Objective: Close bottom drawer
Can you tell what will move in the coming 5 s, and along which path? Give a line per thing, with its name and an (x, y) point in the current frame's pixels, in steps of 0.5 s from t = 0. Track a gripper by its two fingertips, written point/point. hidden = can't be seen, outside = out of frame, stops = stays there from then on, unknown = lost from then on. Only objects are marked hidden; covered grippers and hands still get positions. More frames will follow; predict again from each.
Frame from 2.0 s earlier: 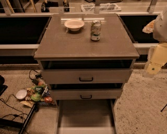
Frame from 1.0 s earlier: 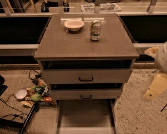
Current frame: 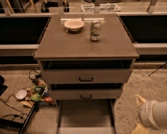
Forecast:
robot gripper with yellow fingers: (136, 95)/(130, 133) (133, 108)/(129, 133) (132, 112)/(128, 133) (128, 117)/(124, 133) (122, 127)/(120, 133) (119, 133)/(118, 133) outside outside outside outside outside

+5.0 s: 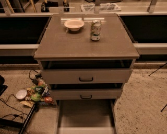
gray drawer with black handle: (86, 121) (86, 117) (86, 112) (86, 109) (86, 108) (86, 106) (86, 104) (86, 103) stops
robot gripper with yellow fingers: outside (92, 133)/(92, 133) (90, 129)/(90, 130) (89, 124)/(89, 126) (89, 122)/(89, 124) (89, 120)/(90, 122) (90, 116)/(90, 118) (91, 110)/(91, 111) (91, 109)/(91, 110) (91, 111)/(91, 112) (98, 114)/(98, 116)

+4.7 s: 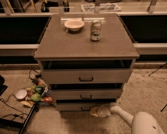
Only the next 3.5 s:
robot gripper with yellow fingers: (91, 111)/(91, 113) (102, 116)/(102, 118) (113, 121)/(113, 122) (122, 117)/(123, 119) (132, 114)/(132, 116) (141, 112)/(141, 114) (147, 113)/(147, 117) (154, 114)/(153, 120)

